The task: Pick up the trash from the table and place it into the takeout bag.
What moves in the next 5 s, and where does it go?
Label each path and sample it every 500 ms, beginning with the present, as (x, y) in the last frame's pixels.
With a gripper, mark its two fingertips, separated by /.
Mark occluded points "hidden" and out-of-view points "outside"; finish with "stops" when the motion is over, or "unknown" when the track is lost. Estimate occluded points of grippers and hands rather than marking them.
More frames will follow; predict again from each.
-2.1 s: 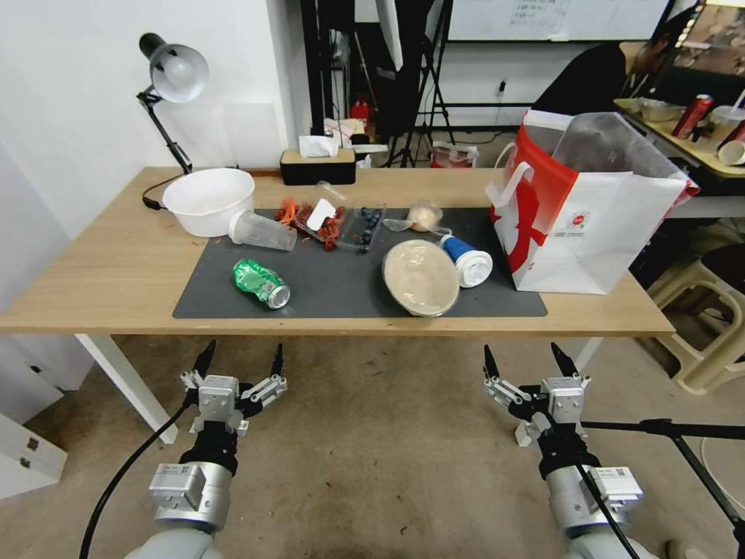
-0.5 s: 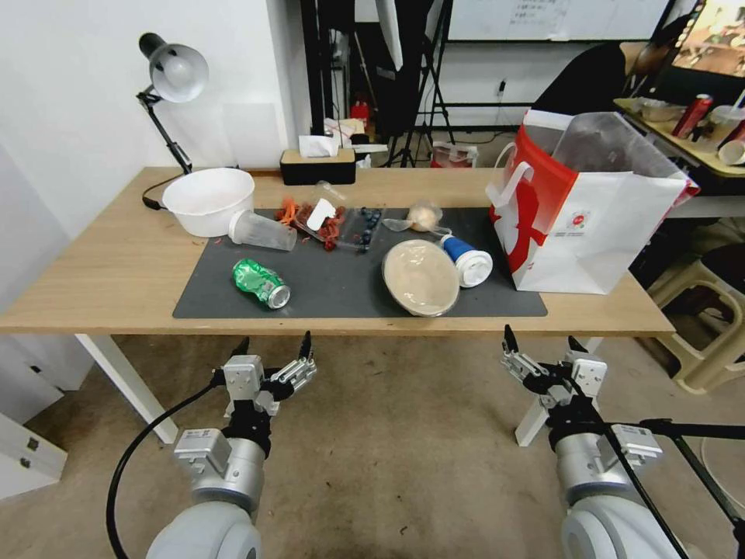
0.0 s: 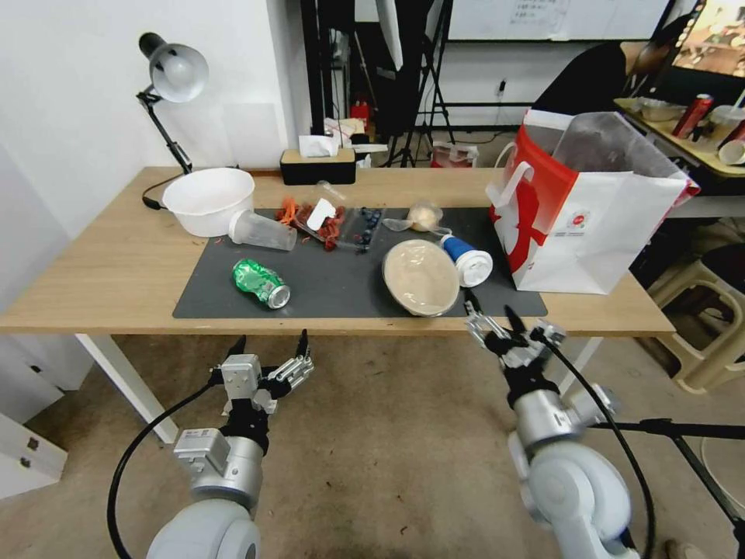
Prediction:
beige paper bowl: (420, 277) (420, 277) (415, 276) (413, 263) (469, 195) (569, 120) (608, 113) hidden hidden hidden hidden
robot's right gripper: (508, 307)/(469, 290) (457, 306)/(430, 283) (443, 299)/(430, 288) (440, 293)/(440, 293) (517, 202)/(517, 202) (641, 120)/(641, 119) (661, 135)/(649, 130) (597, 155)/(565, 139) (545, 276)/(488, 275) (519, 337)/(465, 336) (521, 305)/(471, 304)

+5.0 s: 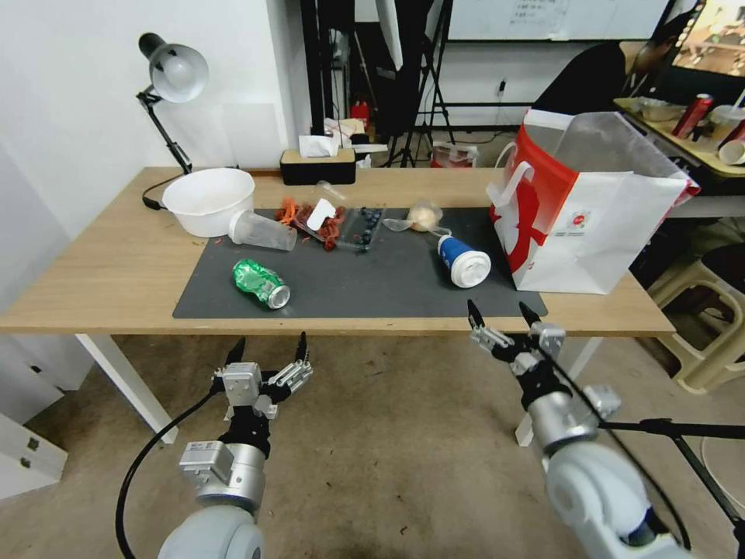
blue paper cup with white lid: (464, 261) (464, 261) (464, 261) (464, 261) (463, 248) (492, 210) (646, 85) hidden hidden hidden hidden
robot's right gripper: (521, 305)/(471, 304) (513, 273)/(470, 273) (509, 259)/(470, 256) (495, 262)/(458, 258) (479, 266)/(451, 262) (482, 232)/(459, 228) (631, 96)/(601, 81) (686, 130)/(631, 106) (634, 113)/(591, 94) (535, 233)/(479, 241) (533, 314)/(477, 318)

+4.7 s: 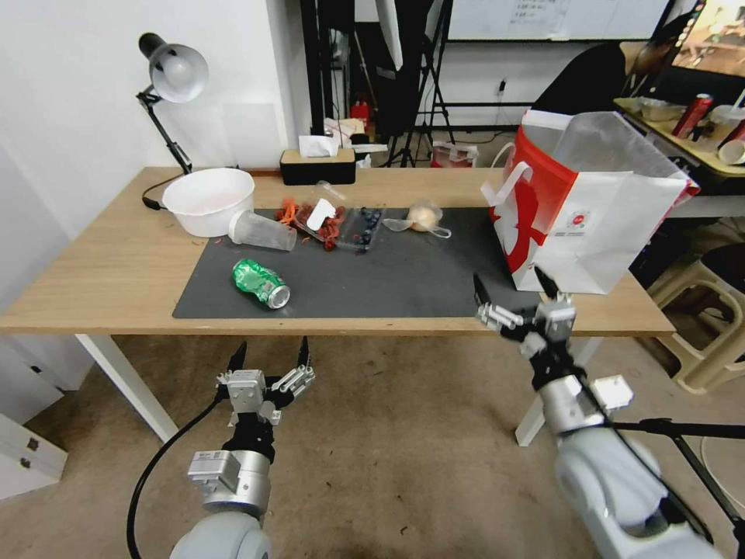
bun in clear plastic bag: (421, 218) (421, 218) (421, 218) (421, 218) (421, 218) (421, 218) (421, 218) (421, 218) (422, 217) (424, 211) (431, 171)
robot's right gripper: (535, 270)/(476, 279) (528, 329)/(472, 331) (526, 318)/(471, 319) (522, 275)/(471, 271) (490, 232)/(446, 224) (459, 208)/(418, 199) (453, 205)/(414, 196) (449, 214)/(411, 205) (439, 217)/(417, 212) (432, 219)/(430, 218) (427, 175)/(426, 175)

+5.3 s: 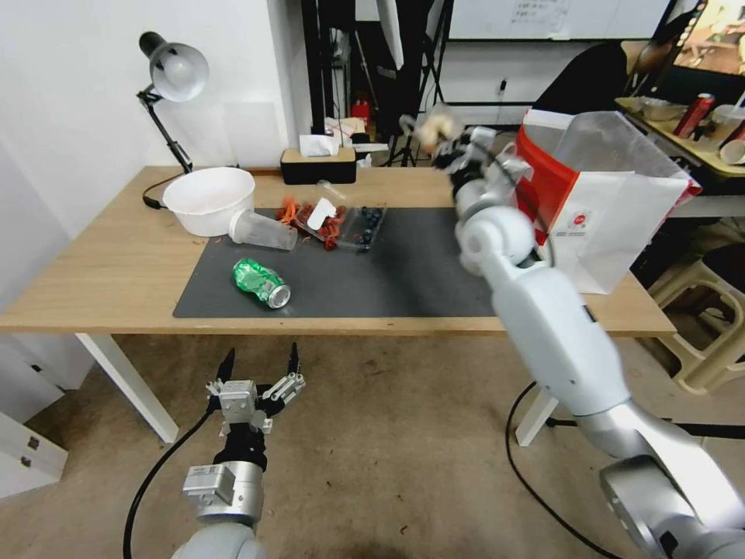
bun in clear plastic bag: (436, 128) (580, 90) hidden hidden hidden hidden hidden hidden hidden hidden hidden
robot's left gripper: (236, 350)/(295, 345) (242, 350)/(301, 345) (247, 350)/(305, 347) (248, 350)/(306, 347) (249, 350)/(307, 347) (249, 351)/(307, 348) (248, 350)/(307, 347) (246, 348)/(305, 344) (249, 339)/(305, 333) (249, 316)/(301, 304) (249, 305)/(295, 291)
robot's right gripper: (450, 125)/(449, 125) (588, 92)/(587, 91) (626, 128)/(601, 122) (645, 127)/(588, 113) (621, 102)/(569, 79) (534, 173)/(483, 170) (548, 248)/(489, 251) (543, 327)/(486, 327) (540, 329)/(483, 328) stops

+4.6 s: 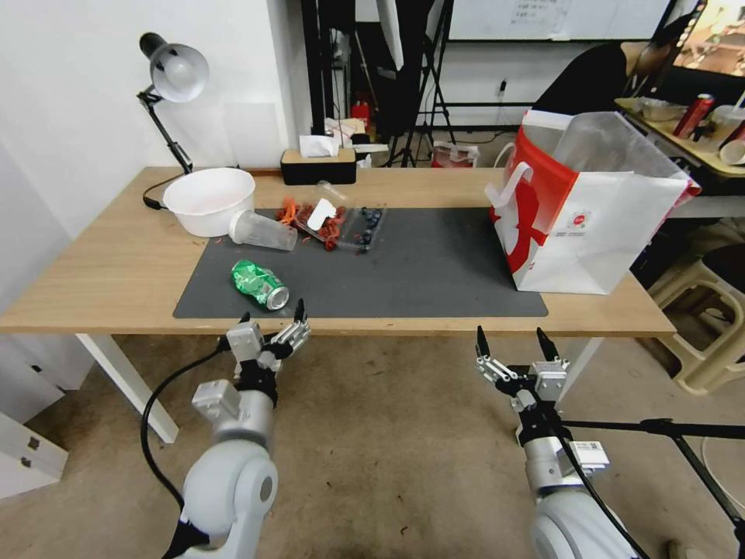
crushed green can: (260, 284) (260, 284) (260, 284) (260, 284) (256, 283) (252, 280) (270, 248) (307, 198) (383, 162) (478, 126) (557, 106)
robot's left gripper: (252, 313)/(302, 300) (248, 303)/(294, 289) (250, 298)/(295, 286) (247, 295)/(292, 284) (249, 292)/(289, 284) (255, 292)/(277, 287) (269, 262)/(292, 262) (299, 210)/(322, 215) (376, 178)/(398, 188) (488, 136)/(511, 151) (565, 114)/(590, 130)

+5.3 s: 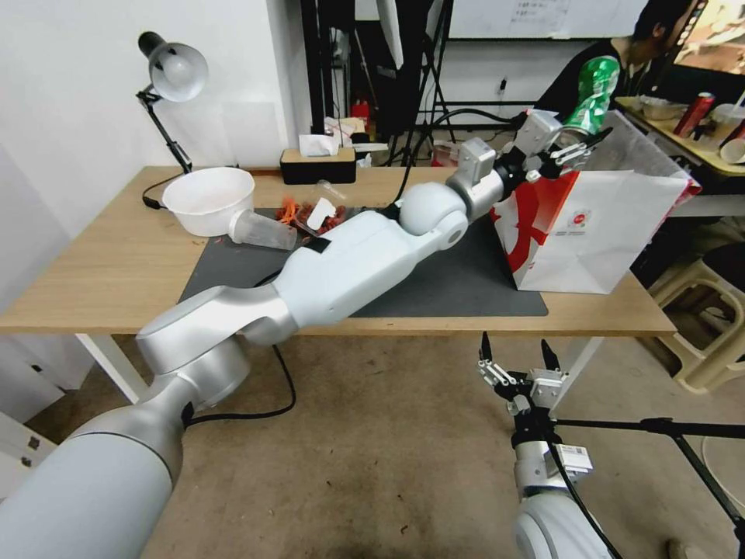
crushed green can: (590, 101) (584, 106) (596, 158) hidden hidden hidden hidden hidden hidden hidden hidden
robot's left gripper: (589, 111)/(615, 128) (579, 117)/(602, 132) (562, 119)/(603, 147) (516, 97)/(568, 121) (439, 127)/(485, 143) (367, 153)/(410, 163) (306, 191)/(348, 199) (257, 220)/(302, 225) (219, 268)/(267, 271) (193, 297)/(244, 298) (196, 329)/(248, 330)
robot's right gripper: (541, 341)/(485, 334) (540, 340)/(484, 333) (538, 340)/(482, 333) (535, 340)/(479, 333) (535, 340)/(479, 334) (531, 341)/(475, 336) (526, 343)/(471, 338) (525, 344)/(470, 340) (529, 347)/(473, 342) stops

